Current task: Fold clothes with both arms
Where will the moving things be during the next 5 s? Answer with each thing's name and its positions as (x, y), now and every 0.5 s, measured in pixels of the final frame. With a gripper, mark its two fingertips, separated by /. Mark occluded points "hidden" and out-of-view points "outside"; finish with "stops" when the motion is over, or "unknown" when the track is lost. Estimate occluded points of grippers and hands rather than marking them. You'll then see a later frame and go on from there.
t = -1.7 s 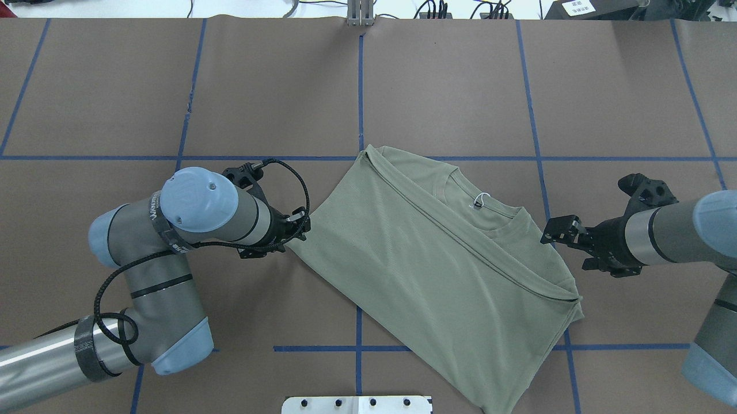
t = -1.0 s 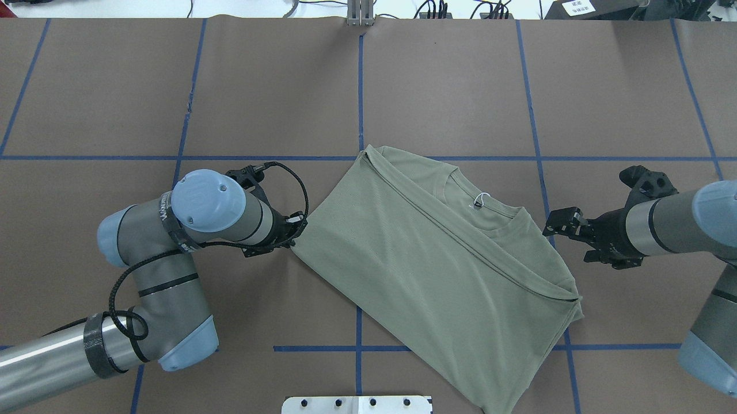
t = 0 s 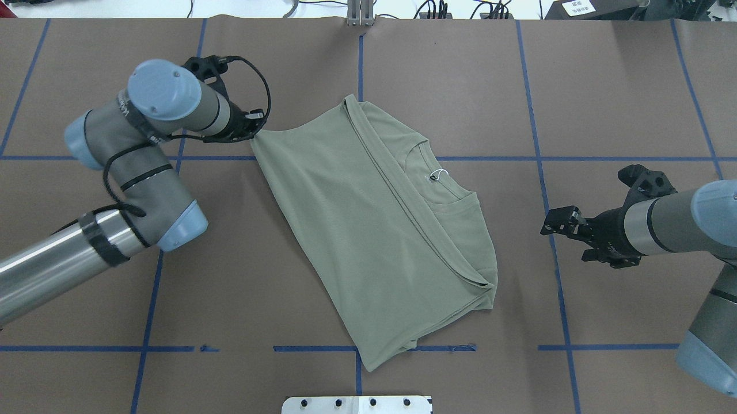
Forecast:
olive green shirt: (375, 223) (367, 207) (358, 190) stops
robot's left gripper: (251, 138)/(252, 138) (281, 73)/(282, 72) (287, 62)/(292, 60) (279, 82)/(295, 77) (264, 103)/(280, 98) (258, 111)/(274, 106) (257, 113)/(273, 107) (256, 113)/(273, 108) (259, 111)/(276, 106) (260, 112)/(277, 107) (256, 118)/(273, 113)
robot's right gripper: (543, 231)/(581, 255) (539, 228)/(577, 251) (523, 222)/(561, 246) (460, 226)/(501, 244) (396, 256)/(441, 254) (395, 269)/(437, 253) (394, 273)/(433, 253) (414, 270)/(451, 248) (462, 271)/(499, 247) (426, 255)/(464, 232) (394, 242)/(431, 221)

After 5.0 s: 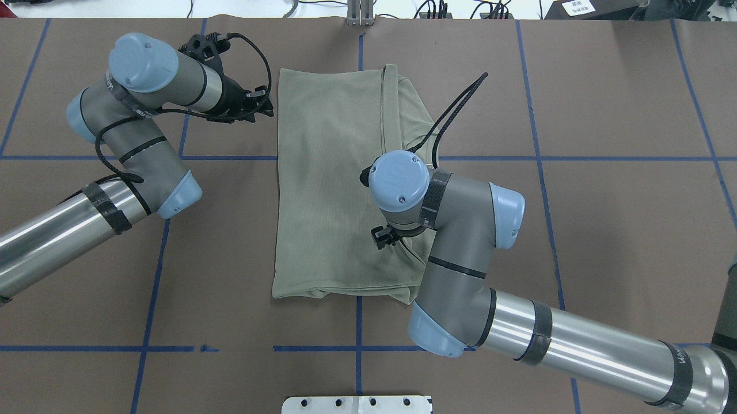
robot's right gripper: (394, 241)/(431, 221) (408, 239)/(445, 219) (459, 240)/(497, 218) (420, 216)/(459, 197) (398, 186)/(435, 171) (421, 155)/(457, 140) (424, 136)/(462, 123) (398, 184)/(440, 184) (395, 225)/(434, 244) (407, 245)/(440, 273) (411, 259)/(437, 283)

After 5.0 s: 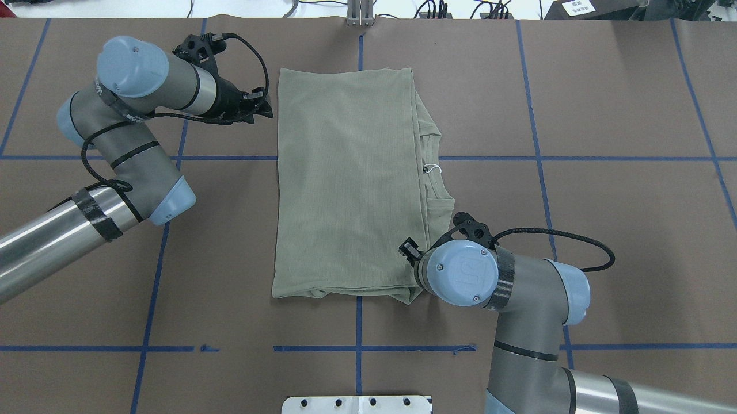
olive green shirt: (356, 185) (356, 185) (357, 187) (361, 196) (369, 207) stops
robot's left gripper: (255, 119)/(272, 114) (254, 120)/(271, 114) (251, 122)/(268, 116) (261, 174)/(277, 164) (282, 273)/(298, 260) (285, 314)/(302, 301) (281, 320)/(298, 307) (280, 322)/(297, 310) (285, 319)/(292, 315) (291, 318)/(291, 318) (281, 324)/(282, 324)
robot's right gripper: (412, 259)/(437, 284) (420, 269)/(431, 280) (423, 273)/(425, 275) (429, 290)/(431, 291) (438, 300)/(440, 302) (438, 301)/(440, 303) (437, 301)/(438, 303) (437, 301)/(438, 303) (436, 301)/(438, 303) (436, 301)/(437, 303) (432, 312)/(433, 314)

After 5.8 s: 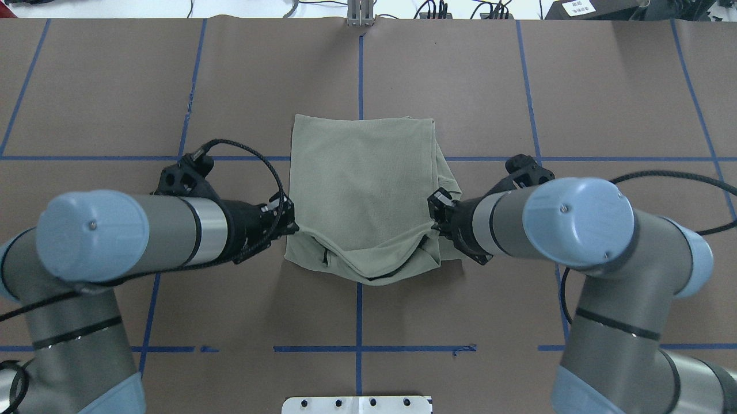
olive green shirt: (368, 197) (370, 191) (371, 185) (372, 179) stops
robot's left gripper: (293, 229)/(293, 228) (280, 153)/(280, 152) (289, 138)/(290, 138) (290, 126)/(290, 126) (271, 107)/(292, 94) (252, 94)/(285, 75) (227, 87)/(261, 68) (225, 86)/(259, 67) (225, 86)/(259, 67) (217, 90)/(251, 73) (159, 98)/(195, 94)
robot's right gripper: (437, 229)/(439, 231) (436, 170)/(438, 172) (430, 158)/(432, 160) (433, 146)/(434, 147) (442, 105)/(465, 113) (439, 95)/(476, 109) (404, 148)/(416, 152) (399, 161)/(399, 161) (418, 126)/(418, 126) (429, 94)/(429, 94) (525, 95)/(525, 95)

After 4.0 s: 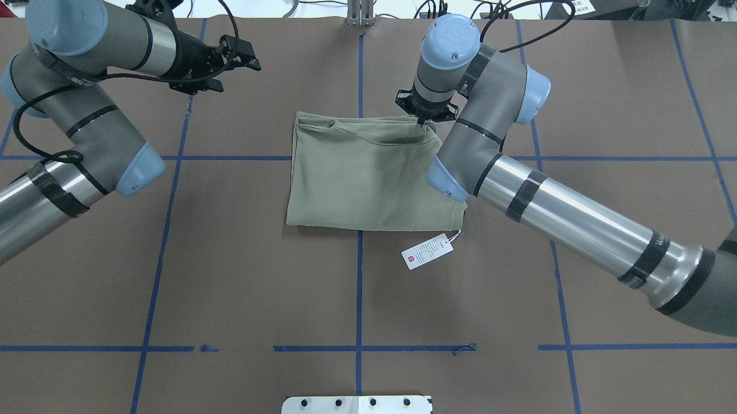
robot's left gripper: (224, 86)/(259, 67) (216, 91)/(250, 73) (154, 99)/(190, 96) (50, 86)/(90, 97) outside outside outside outside outside outside outside
robot's right gripper: (419, 123)/(419, 123) (431, 93)/(431, 93) (533, 96)/(533, 96) (671, 109)/(671, 109) outside outside outside outside outside outside outside

